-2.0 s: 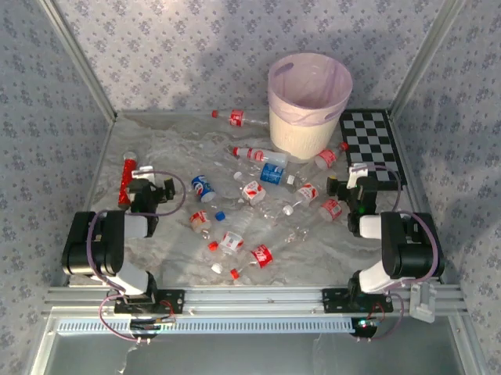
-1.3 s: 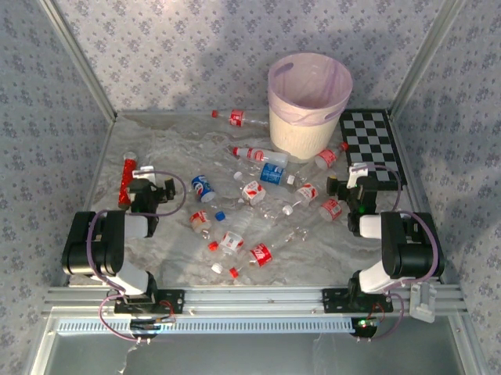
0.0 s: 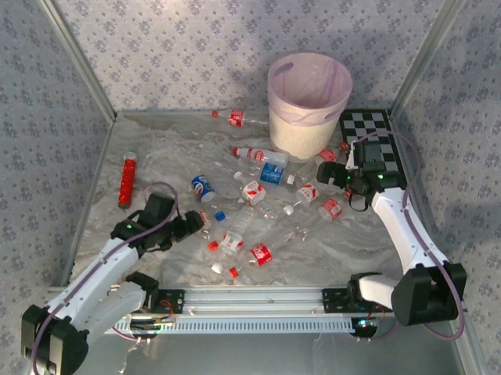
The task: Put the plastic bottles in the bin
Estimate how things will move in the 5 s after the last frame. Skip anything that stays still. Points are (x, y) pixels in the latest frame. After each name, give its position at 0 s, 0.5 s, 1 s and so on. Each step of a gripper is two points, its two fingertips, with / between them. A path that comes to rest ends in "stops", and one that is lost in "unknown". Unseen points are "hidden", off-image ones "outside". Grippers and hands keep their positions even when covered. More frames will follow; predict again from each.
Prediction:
clear bottle with red cap and faded red label: (199, 220) (197, 216) (201, 208) (230, 188) (255, 170) (260, 170) (272, 144) (285, 122) (299, 101) (308, 90) (310, 96)
Pepsi bottle with blue cap: (202, 187) (205, 185) (210, 183) (216, 180) (222, 177) stops
robot's left gripper: (178, 235)/(200, 222) (194, 236)/(213, 224) (192, 212)/(206, 207) (242, 186)/(253, 188) (246, 187)/(257, 191) (250, 183)/(261, 189) (237, 172)/(259, 182) (204, 192)/(225, 186) (211, 196)/(230, 189) (217, 191)/(237, 185) (221, 196)/(240, 190)
robot's right gripper: (323, 174)/(350, 181) (314, 175)/(340, 182) (290, 176)/(310, 177) (265, 151)/(281, 148) (260, 142)/(280, 142) (260, 142)/(277, 145) (276, 116)/(287, 118) (340, 42)/(356, 44) (310, 59)/(327, 57) (305, 64)/(336, 61) (322, 109)/(353, 111)

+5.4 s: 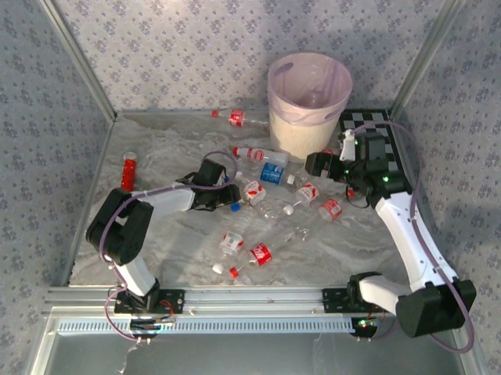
Pepsi bottle with blue cap: (220, 177) (214, 159) (248, 165) (258, 150) (292, 103) (321, 70) (318, 87) (315, 102) stops
robot's left gripper: (227, 198)/(239, 195) (216, 184)/(226, 184) (240, 192)/(247, 197) (244, 192)/(251, 198) (219, 186)/(239, 199) (208, 184)/(228, 185) (202, 184)/(219, 176) (207, 159)/(221, 145) (219, 124)/(228, 107) (219, 122)/(225, 103) (225, 127)/(229, 109)
robot's right gripper: (308, 163)/(333, 167) (275, 168)/(296, 170) (251, 151)/(269, 155) (255, 146)/(264, 149) (300, 65)/(313, 64) (326, 45)/(341, 42) (316, 75)/(330, 72) (309, 73)/(338, 66) (324, 83)/(356, 82) (333, 117)/(365, 118) (335, 123)/(367, 124)

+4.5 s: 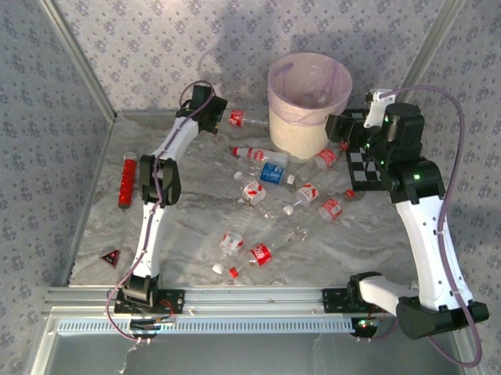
clear cola bottle with red cap: (245, 119) (245, 119) (244, 118) (241, 117) (238, 116) (241, 128) (254, 159) (256, 160) (268, 135) (315, 53) (308, 73)
robot's left gripper: (219, 122)/(225, 103) (225, 127)/(229, 109) (230, 121)/(233, 107) (229, 119)/(231, 108) (214, 80)/(221, 72) (242, 124)/(247, 127) (254, 134)/(256, 139) (258, 137)/(260, 142) (253, 129)/(261, 143) (225, 153)/(240, 167) (224, 201)/(241, 214)
robot's right gripper: (333, 118)/(365, 118) (335, 123)/(367, 125) (335, 127)/(366, 129) (336, 129)/(366, 131) (313, 134)/(339, 130) (287, 128)/(303, 124) (262, 126)/(277, 123) (261, 124)/(265, 123) (277, 99)/(282, 98) (343, 20)/(349, 20) (315, 50)/(321, 49)

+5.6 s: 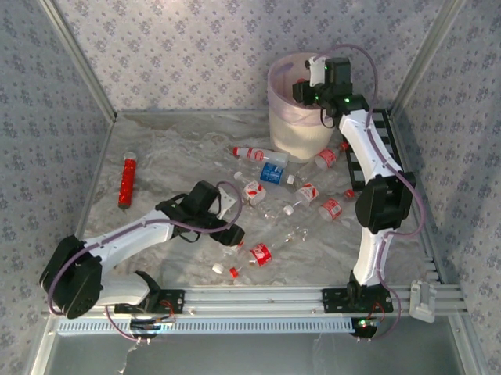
white-capped bottle with red and white label: (234, 237) (234, 237) (232, 232) (234, 195) (264, 186) (268, 185) (287, 140) (312, 79) (319, 62) (313, 78) (307, 94)
robot's left gripper: (224, 221)/(243, 234) (227, 231)/(246, 246) (228, 230)/(240, 240) (226, 195)/(237, 203) (256, 183)/(265, 193) (261, 183)/(271, 194) (254, 172)/(271, 192) (244, 189)/(261, 209) (242, 199)/(261, 218) (240, 194)/(261, 209) (228, 192)/(253, 200)
robot's right gripper: (296, 87)/(306, 85) (305, 73)/(335, 68) (320, 116)/(350, 115) (296, 178)/(313, 180) (274, 165)/(292, 168) (279, 159)/(288, 161) (298, 117)/(309, 116) (335, 47)/(352, 44) (322, 46)/(337, 44) (293, 85)/(306, 82) (294, 84)/(322, 80)

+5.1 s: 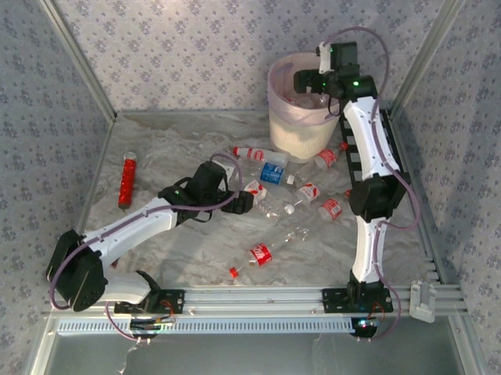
white-capped bottle with red and white label: (258, 197) (258, 197) (258, 197) (258, 195) (253, 182) (252, 170) (258, 176) (261, 166) (292, 106) (315, 67) (300, 83)
robot's left gripper: (226, 192)/(251, 198) (232, 199)/(253, 187) (259, 209)/(279, 196) (262, 210)/(276, 201) (250, 190)/(263, 186) (244, 186)/(254, 193) (248, 187)/(256, 196) (246, 181)/(256, 192) (228, 174)/(249, 194) (226, 181)/(248, 196) (221, 183)/(243, 196)
robot's right gripper: (300, 80)/(329, 77) (323, 95)/(355, 94) (331, 109)/(364, 108) (333, 112)/(366, 112) (322, 130)/(352, 127) (280, 152)/(296, 151) (260, 154)/(275, 153) (264, 148)/(271, 148) (317, 74)/(326, 74) (340, 31)/(350, 32) (292, 72)/(300, 70)

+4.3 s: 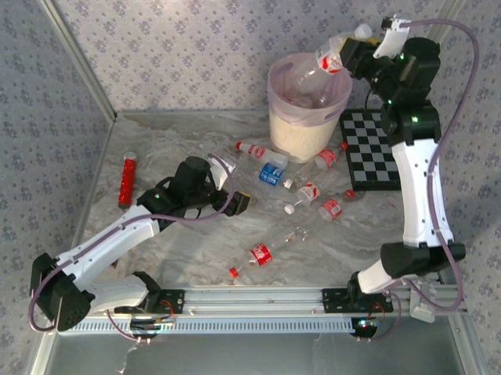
white-capped bottle with red and white label: (324, 63) (304, 75) (295, 94) (290, 104) stops
clear cola bottle with red cap: (268, 250) (268, 250) (268, 250) (268, 250) (268, 250) (268, 250) (268, 250) (267, 249) (261, 214) (260, 182) (269, 182)
robot's left gripper: (227, 179)/(248, 195) (221, 184)/(244, 197) (221, 183)/(243, 196) (221, 184)/(244, 197) (225, 184)/(250, 191) (254, 217)/(269, 239) (249, 249)/(260, 273) (250, 250)/(256, 266) (235, 209)/(245, 219) (256, 194)/(265, 201) (266, 200)/(273, 208)
robot's right gripper: (346, 40)/(356, 40) (306, 53)/(316, 52) (288, 92)/(296, 90) (285, 102)/(301, 99) (305, 76)/(334, 74) (331, 117)/(362, 120) (338, 140)/(367, 146) (339, 143)/(367, 150) (321, 150)/(343, 155) (289, 157)/(309, 159) (280, 155)/(292, 156)

